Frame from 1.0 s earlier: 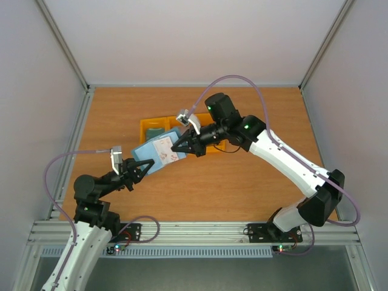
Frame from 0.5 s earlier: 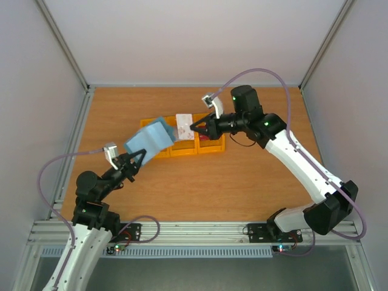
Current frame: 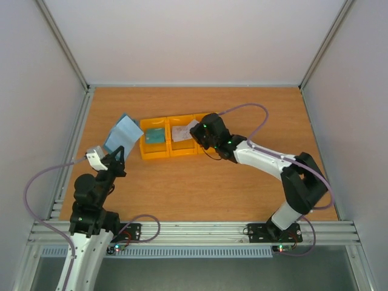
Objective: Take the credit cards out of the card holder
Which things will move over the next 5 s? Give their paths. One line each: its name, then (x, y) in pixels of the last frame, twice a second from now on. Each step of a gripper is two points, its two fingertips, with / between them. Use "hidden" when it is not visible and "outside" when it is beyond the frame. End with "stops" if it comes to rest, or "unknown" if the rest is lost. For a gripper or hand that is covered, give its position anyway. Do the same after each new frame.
blue card holder: (123, 136) (123, 136) (125, 135) (133, 137) (141, 138) (154, 145) (166, 153) (181, 169) (198, 198) (204, 196) (204, 196)
white patterned credit card: (190, 129) (184, 131) (181, 133) stops
robot's left gripper: (121, 147)/(122, 147) (120, 147)/(121, 147) (120, 146)/(121, 146) (123, 146)/(123, 146) (137, 148)/(138, 148) (149, 156)/(149, 157) (145, 151)/(151, 161) (138, 146)/(149, 155) (134, 145)/(148, 152) (129, 143)/(144, 148) (107, 148)/(126, 144)
robot's right gripper: (191, 128)/(191, 128) (183, 129)/(183, 129) (179, 131)/(183, 135) (170, 119)/(181, 126) (166, 132)/(172, 107) (163, 157)/(160, 133) (163, 145)/(163, 144) (197, 181)/(197, 180) (200, 192)/(206, 189) (222, 164)/(239, 154) (260, 131)/(284, 127)

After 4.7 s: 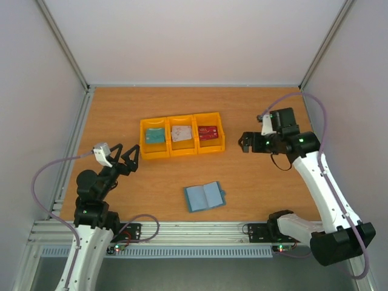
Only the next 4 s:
robot's left gripper: (121, 144)/(138, 145) (102, 153)/(123, 146) (101, 151)/(124, 146) (89, 122)/(114, 123) (102, 129)/(125, 130) (102, 131)/(125, 130) (109, 130)/(132, 130) (110, 135)/(132, 134) (109, 134)/(131, 132)
robot's right gripper: (239, 144)/(259, 136) (261, 139)/(284, 135) (260, 137)/(282, 133) (256, 137)/(277, 132) (251, 136)/(272, 129) stops

